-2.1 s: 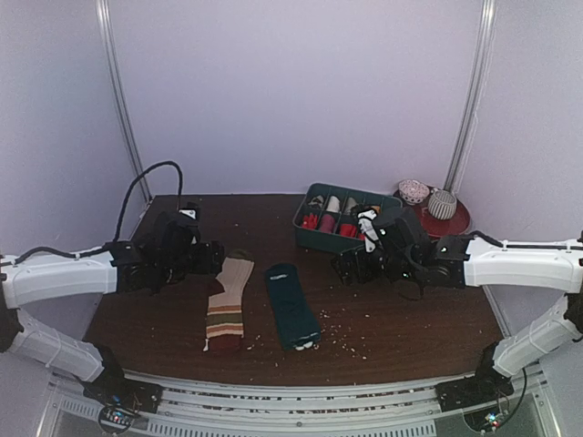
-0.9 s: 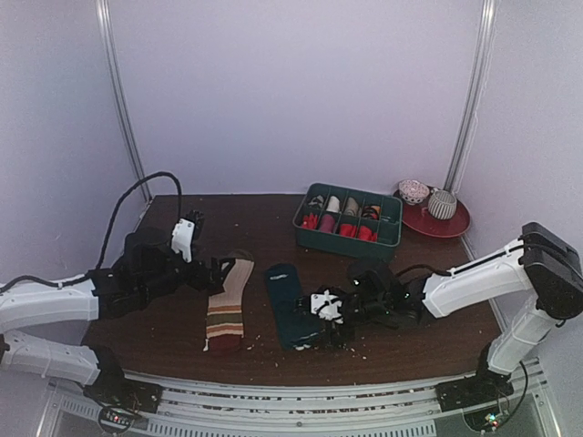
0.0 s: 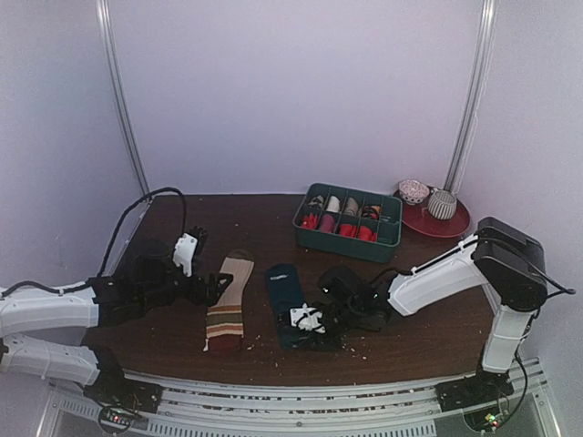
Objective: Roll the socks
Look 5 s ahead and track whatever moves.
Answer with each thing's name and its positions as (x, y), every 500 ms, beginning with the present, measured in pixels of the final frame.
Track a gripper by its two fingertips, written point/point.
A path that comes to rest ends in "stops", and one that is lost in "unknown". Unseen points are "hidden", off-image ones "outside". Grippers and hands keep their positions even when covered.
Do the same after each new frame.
dark green sock: (290, 307) (291, 310) (293, 310) (293, 310) (294, 310) (296, 310) (298, 310) (299, 307) (301, 308) (304, 310) (308, 310)
left gripper: (216, 301)/(232, 276) (220, 326)/(242, 304) (246, 354)/(267, 339) (261, 360)/(283, 348) (272, 353)/(293, 342) (277, 350)/(293, 342) (285, 348)/(292, 342) (285, 344)/(291, 339) (275, 342)/(285, 334) (260, 337)/(278, 323) (265, 351)/(285, 338)
right gripper: (305, 348)/(293, 342) (293, 346)/(286, 341) (293, 346)/(287, 341) (293, 345)/(288, 341) (296, 345)/(290, 341) (302, 339)/(295, 335) (315, 313)/(300, 304) (319, 353)/(309, 340) (317, 349)/(305, 339) (310, 347)/(300, 339) (305, 343)/(298, 338)

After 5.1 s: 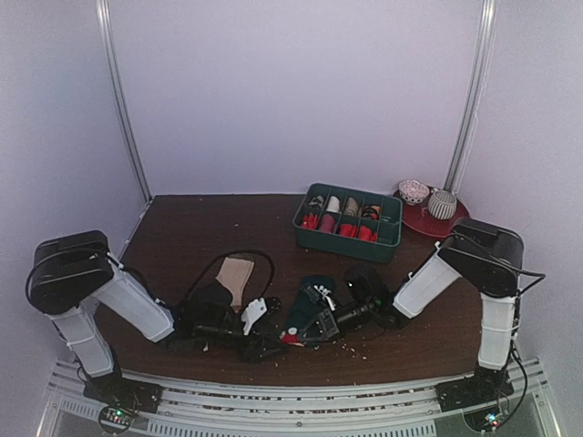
left gripper: (269, 357)/(289, 345) (276, 353)/(295, 343) (273, 357)/(292, 347) (273, 362)/(294, 352) (278, 363)/(299, 354) (279, 358)/(300, 348) (281, 348)/(302, 339) (284, 356)/(303, 346) (297, 345)/(309, 337) (307, 339)/(312, 333) (305, 340)/(311, 335)
right gripper: (303, 342)/(297, 337) (304, 342)/(299, 338) (305, 347)/(299, 342) (306, 351)/(299, 346) (311, 351)/(303, 345) (320, 347)/(313, 342) (317, 344)/(312, 340) (318, 344)/(313, 340) (335, 337)/(324, 330) (347, 337)/(331, 328) (340, 344)/(325, 338)

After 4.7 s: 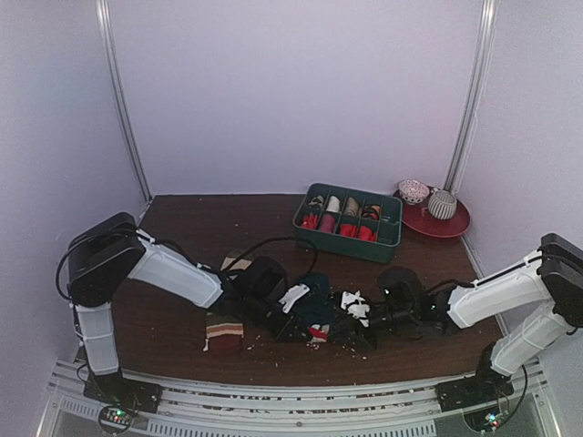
dark green sock: (314, 307) (311, 309) (305, 313) (294, 318) stops
left gripper: (307, 341)/(312, 335) (297, 340)/(305, 334) (281, 338)/(294, 332) (266, 350)/(283, 339) (271, 362)/(291, 352) (271, 362)/(291, 352) (271, 356)/(291, 344) (272, 357)/(294, 347) (274, 357)/(296, 348) (279, 355)/(298, 345) (287, 349)/(294, 341)
right gripper: (345, 343)/(328, 335) (334, 345)/(320, 339) (320, 347)/(311, 341) (308, 353)/(300, 346) (307, 351)/(300, 344) (307, 351)/(300, 344) (307, 351)/(300, 344) (307, 351)/(300, 344) (307, 351)/(300, 344) (311, 349)/(303, 343) (326, 339)/(311, 333)

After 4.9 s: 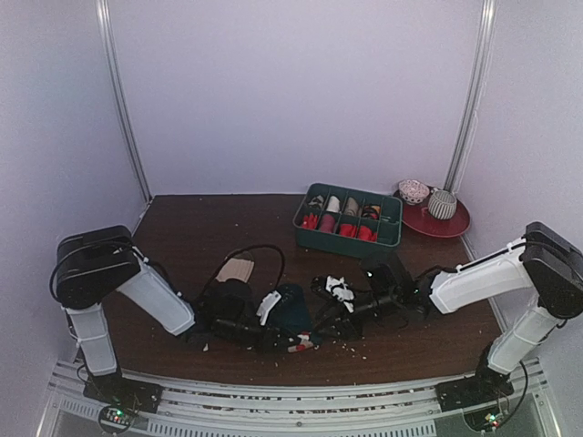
dark green sock: (292, 318) (291, 318) (289, 316) (287, 322) (288, 327) (289, 328) (291, 329) (289, 322) (287, 321) (283, 321) (279, 321)
left gripper: (287, 349)/(294, 341) (286, 349)/(293, 341) (283, 349)/(293, 341) (256, 360)/(273, 347) (250, 369)/(273, 355) (265, 377)/(288, 365) (267, 368)/(290, 356) (280, 352)/(288, 345) (281, 351)/(288, 344) (281, 352)/(288, 344) (266, 352)/(277, 342)
right gripper: (326, 338)/(312, 331) (323, 352)/(310, 345) (320, 350)/(306, 343) (309, 353)/(299, 348) (303, 357)/(296, 351) (305, 357)/(298, 352) (308, 359)/(301, 352) (324, 326)/(307, 320) (322, 339)/(306, 331) (317, 348)/(302, 340) (307, 344)/(293, 338)

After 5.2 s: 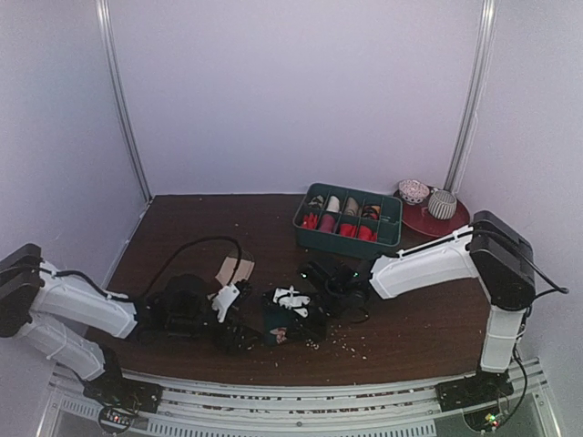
left gripper: (247, 351)/(262, 337) (229, 355)/(249, 335) (256, 367)/(277, 351) (260, 361)/(280, 347) (263, 356)/(283, 342) (271, 348)/(281, 340) (271, 348)/(281, 340) (266, 350)/(278, 341) (252, 353)/(270, 340) (252, 348)/(274, 334) (266, 349)/(287, 336)
right gripper: (301, 341)/(288, 335) (291, 341)/(283, 336) (291, 341)/(283, 336) (295, 341)/(287, 336) (299, 341)/(291, 336) (313, 339)/(298, 334) (312, 344)/(297, 340) (305, 341)/(293, 336) (302, 336)/(291, 329) (309, 331)/(298, 323) (306, 330)/(295, 324)

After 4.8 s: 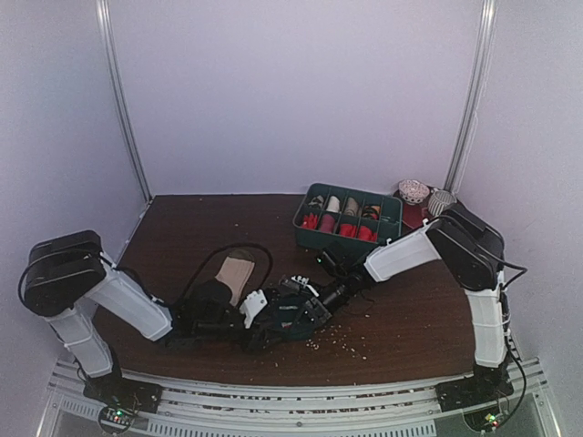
dark green sock: (291, 318) (293, 319) (293, 319) (303, 316) (306, 315) (305, 315) (304, 315) (288, 318) (285, 319) (287, 322) (293, 322)
left gripper: (264, 348)/(285, 334) (270, 350)/(290, 339) (270, 348)/(290, 337) (284, 339)/(297, 330) (290, 335)/(299, 327) (291, 334)/(299, 327) (287, 335)/(297, 328) (251, 343)/(271, 329) (256, 359)/(276, 345) (260, 347)/(282, 336) (268, 342)/(289, 333)
right gripper: (306, 330)/(295, 323) (306, 330)/(295, 325) (306, 331)/(295, 327) (327, 331)/(314, 326) (335, 336)/(322, 330) (335, 345)/(322, 337) (329, 345)/(314, 336) (312, 338)/(299, 332) (306, 334)/(297, 329) (308, 336)/(299, 330) (318, 340)/(309, 335)

